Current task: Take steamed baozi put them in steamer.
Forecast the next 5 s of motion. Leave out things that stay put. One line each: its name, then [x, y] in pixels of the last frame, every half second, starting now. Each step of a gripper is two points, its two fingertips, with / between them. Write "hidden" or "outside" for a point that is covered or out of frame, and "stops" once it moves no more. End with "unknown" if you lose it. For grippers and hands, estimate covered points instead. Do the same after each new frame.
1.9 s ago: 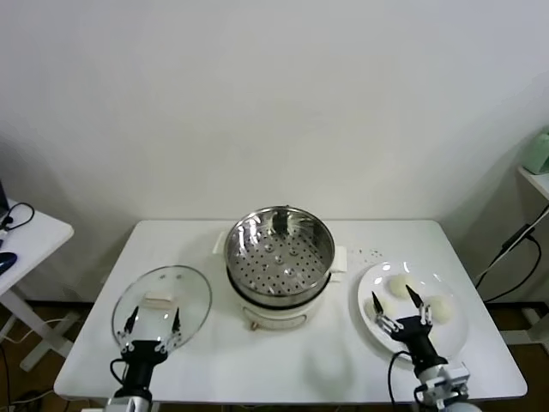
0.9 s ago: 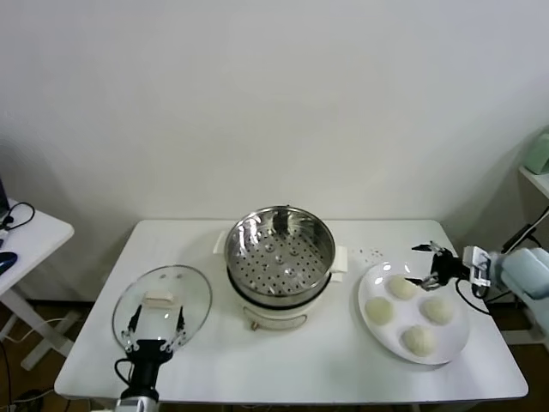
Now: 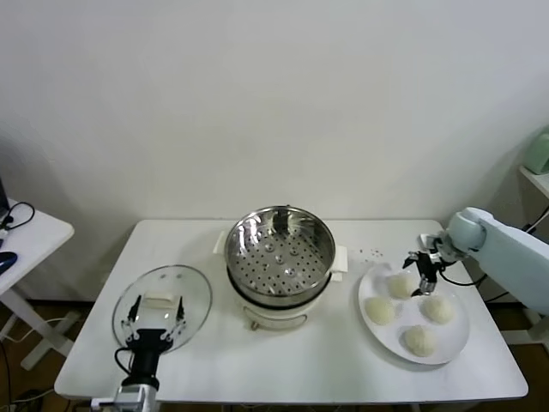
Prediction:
white baozi: [402, 286] [402, 286] [398, 272] [394, 258] [377, 233] [339, 204] [298, 221] [284, 235] stops
robot's left gripper: [138, 299]/[178, 300] [137, 296]/[177, 297] [137, 297]/[176, 297] [136, 298]/[176, 298] [139, 298]/[179, 300] [142, 301]/[181, 304] [139, 303]/[179, 306] [140, 308]/[180, 310] [140, 311]/[180, 312] [140, 309]/[180, 310] [139, 304]/[179, 305]
robot's right gripper: [402, 270]/[409, 299] [399, 276]/[407, 304] [396, 277]/[403, 301] [394, 267]/[400, 290] [365, 212]/[378, 235] [319, 199]/[343, 216] [280, 223]/[307, 231] [269, 237]/[295, 243] [266, 238]/[295, 245] [275, 226]/[306, 233] [328, 210]/[353, 235]

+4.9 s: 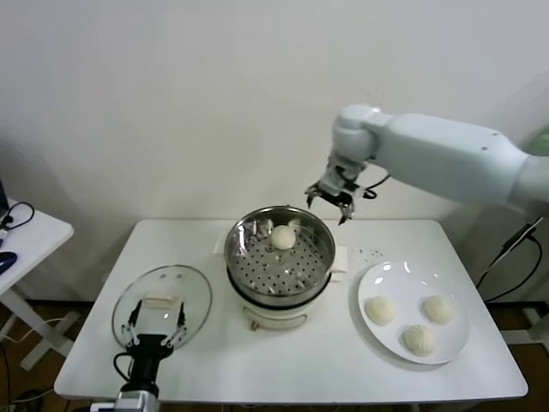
white baozi: [379, 310] [379, 310] [379, 310] [379, 310] [378, 310] [380, 297] [376, 269] [345, 209] [281, 213] [267, 236] [255, 256]
robot's left gripper: [139, 304]/[179, 305] [136, 306]/[176, 307] [130, 310]/[171, 310] [128, 317]/[169, 316] [128, 317]/[169, 316] [129, 317]/[170, 316] [134, 313]/[174, 313] [142, 308]/[182, 308] [146, 303]/[186, 303] [142, 313]/[182, 312] [140, 317]/[180, 317]
robot's right gripper: [316, 210]/[343, 231] [371, 235]/[388, 265] [388, 274]/[399, 305] [380, 294]/[389, 324] [375, 297]/[383, 326] [375, 298]/[381, 322] [379, 254]/[384, 278] [340, 200]/[342, 223] [278, 206]/[281, 229] [255, 236]/[259, 259] [253, 249]/[256, 272]

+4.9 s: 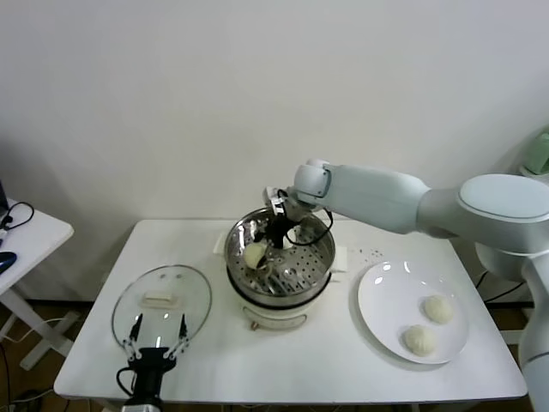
white baozi: [419, 340] [419, 340] [419, 340] [419, 340] [419, 340] [419, 340] [419, 340] [419, 340] [420, 334] [415, 316] [383, 255]
robot's right gripper: [253, 247]/[256, 270] [253, 249]/[257, 275] [262, 235]/[268, 264] [328, 225]/[340, 255] [392, 265]/[406, 298] [413, 309]/[429, 344] [415, 322]/[430, 357] [414, 326]/[429, 360] [414, 327]/[427, 357] [409, 310]/[423, 339] [374, 241]/[397, 266]

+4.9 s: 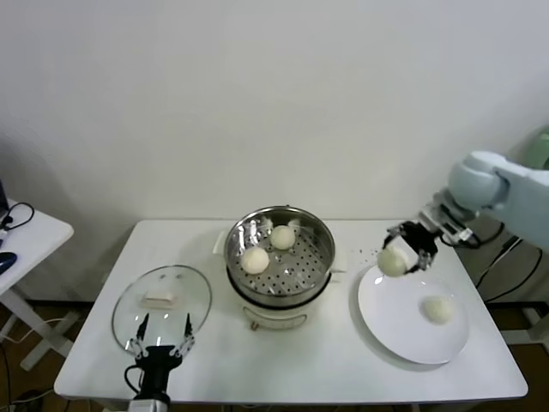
white baozi: [393, 261] [342, 232] [322, 248] [302, 265] [282, 282] stops
robot's right gripper: [383, 253]/[404, 279] [329, 227]/[359, 242] [277, 251]/[308, 256] [263, 277]/[293, 279] [267, 283]/[297, 286] [269, 284]/[303, 287] [272, 268]/[307, 272] [328, 228]/[358, 249] [407, 240]/[426, 270] [431, 280]/[446, 311] [435, 292]/[449, 323]

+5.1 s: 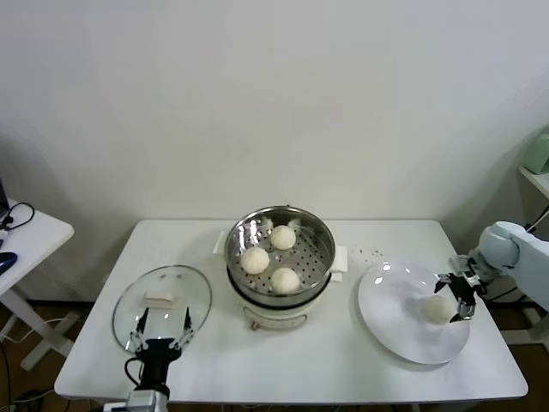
white baozi: [438, 309] [440, 308] [434, 301] [412, 265] [367, 227] [330, 219] [317, 237] [308, 251] [311, 255] stops
robot's left gripper: [146, 311]/[185, 310] [146, 312]/[185, 310] [147, 312]/[185, 310] [152, 311]/[190, 309] [160, 308]/[198, 306] [157, 304]/[196, 302] [154, 303]/[193, 301] [156, 304]/[194, 302] [155, 305]/[193, 304] [156, 305]/[194, 303] [152, 300]/[191, 298]
robot's right gripper: [434, 294]/[449, 324] [431, 296]/[444, 325] [430, 297]/[441, 322] [414, 266]/[420, 290] [372, 209]/[375, 232] [318, 210]/[322, 232] [298, 230]/[301, 252] [306, 244]/[310, 265] [309, 248]/[313, 270] [307, 241]/[311, 267] [301, 216]/[303, 244]

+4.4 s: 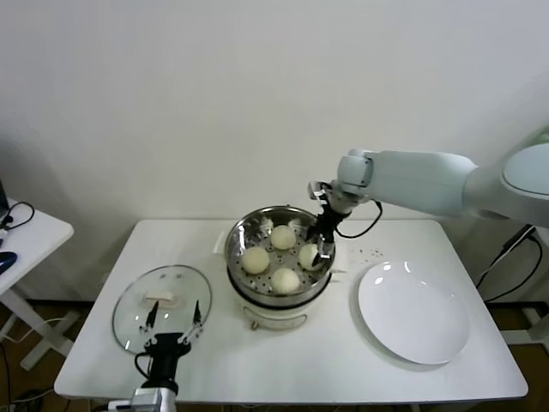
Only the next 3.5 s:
robot's left gripper: [156, 305]/[194, 303] [153, 301]/[192, 299] [146, 291]/[185, 289] [144, 287]/[184, 287] [149, 283]/[188, 286] [148, 283]/[187, 286] [143, 278]/[183, 280] [141, 277]/[180, 279]
robot's right gripper: [307, 243]/[312, 269] [301, 222]/[305, 249] [306, 203]/[305, 233] [326, 194]/[316, 224] [347, 195]/[324, 220] [390, 236]/[358, 248] [409, 278]/[374, 283] [411, 290]/[377, 292]

